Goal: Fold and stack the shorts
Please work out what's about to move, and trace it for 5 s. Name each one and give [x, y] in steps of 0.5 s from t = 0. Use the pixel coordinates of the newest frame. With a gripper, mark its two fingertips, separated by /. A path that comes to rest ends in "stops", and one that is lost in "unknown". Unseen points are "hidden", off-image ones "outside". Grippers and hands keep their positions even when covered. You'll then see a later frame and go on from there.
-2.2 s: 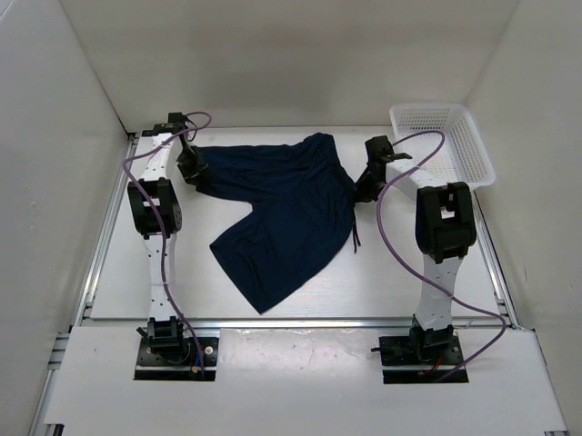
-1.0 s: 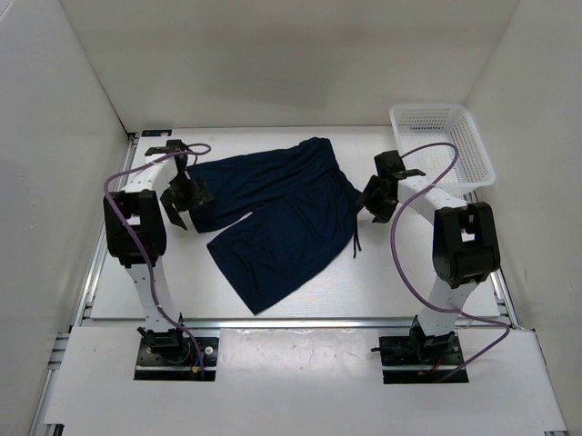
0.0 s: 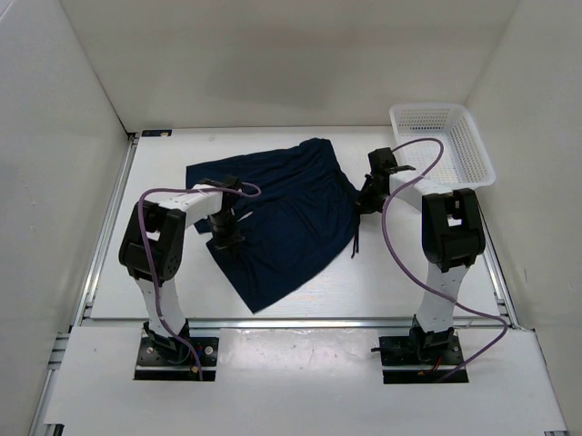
navy blue shorts: [284, 216] [280, 223] [277, 225] [277, 225] [277, 225] [279, 226] [279, 225] [281, 220] [280, 209] [276, 193] [275, 189]
robot's left gripper: [233, 259]/[233, 259] [209, 245]/[209, 245] [207, 243]/[218, 238] [214, 300]/[236, 287] [216, 305]/[237, 292] [223, 306]/[223, 306] [222, 296]/[222, 296] [221, 293]/[221, 293] [212, 230]/[212, 230] [204, 175]/[204, 175] [191, 188]/[209, 170]
robot's right gripper: [359, 212]/[359, 212] [369, 242]/[369, 242] [362, 246]/[376, 253] [341, 275]/[362, 283] [338, 278]/[353, 283] [365, 257]/[380, 267] [361, 257]/[369, 262] [361, 255]/[361, 255] [370, 227]/[370, 227] [361, 179]/[361, 179] [346, 159]/[360, 168]

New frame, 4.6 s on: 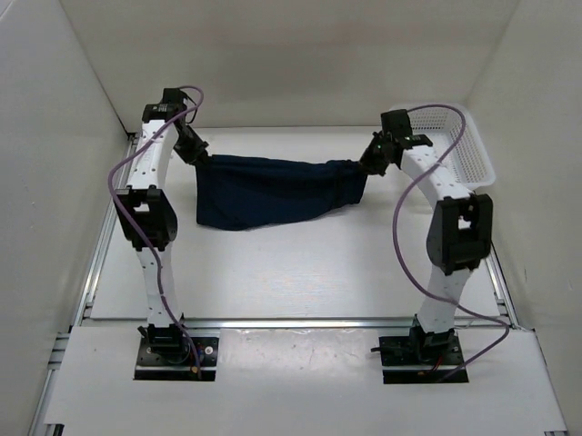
navy blue shorts: [276, 191] [275, 189] [275, 189] [275, 187] [273, 198] [273, 226] [272, 233] stops
robot's left gripper: [205, 166]/[206, 165] [187, 194]/[206, 177] [194, 233]/[215, 217] [210, 207]/[211, 206] [202, 216]/[202, 216] [192, 243]/[198, 238] [174, 228]/[196, 212] [172, 226]/[194, 211] [172, 230]/[194, 215] [174, 233]/[197, 218] [176, 235]/[199, 221]
robot's right gripper: [357, 169]/[357, 169] [349, 175]/[364, 183] [344, 197]/[364, 211] [342, 191]/[347, 194] [347, 202]/[349, 204] [354, 242]/[373, 251] [348, 221]/[348, 221] [293, 227]/[293, 227] [296, 194]/[296, 194] [317, 191]/[344, 195] [353, 248]/[372, 266]

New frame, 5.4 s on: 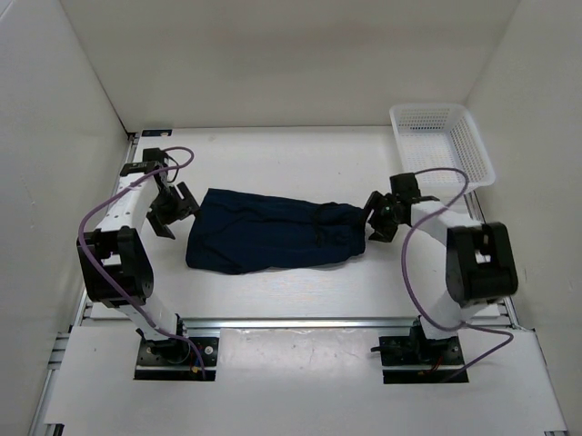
navy blue shorts: [272, 233] [267, 231] [280, 230] [291, 227] [278, 228] [271, 228] [267, 229] [265, 228] [263, 227] [259, 228] [252, 231]
robot's left gripper: [175, 237]/[199, 222] [174, 238]/[198, 224] [177, 237]/[200, 224] [182, 234]/[206, 222] [182, 235]/[206, 222] [177, 219]/[202, 205] [176, 235]/[199, 221] [201, 237]/[201, 237] [209, 238]/[209, 238] [199, 242]/[211, 234] [185, 212]/[197, 204]
robot's right gripper: [353, 226]/[369, 237] [345, 223]/[345, 223] [367, 215]/[369, 216] [360, 191]/[362, 191] [315, 192]/[317, 191] [300, 192]/[302, 191] [299, 192]/[301, 192] [301, 188]/[303, 188] [294, 180]/[296, 179] [250, 188]/[254, 188] [284, 191]/[288, 191]

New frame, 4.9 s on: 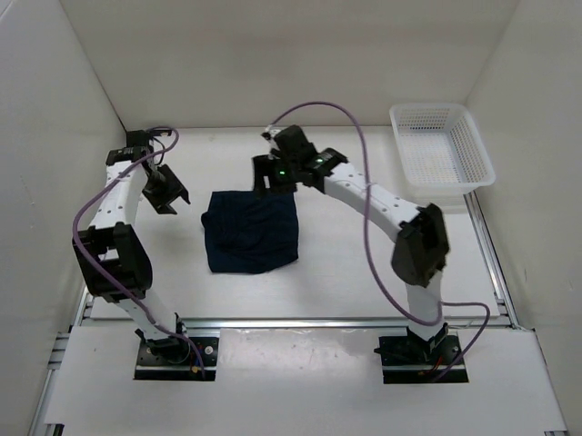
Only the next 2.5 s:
navy blue shorts: [252, 231] [252, 231] [245, 229] [240, 231] [255, 235] [266, 238]
robot's left gripper: [177, 212]/[189, 203] [215, 232]/[235, 224] [218, 222]/[218, 222] [210, 228]/[210, 228] [232, 240]/[237, 239] [202, 190]/[231, 180]
robot's right gripper: [253, 195]/[270, 192] [299, 220]/[322, 221] [279, 236]/[301, 237] [281, 244]/[281, 244] [304, 246]/[320, 247] [349, 199]/[383, 203]

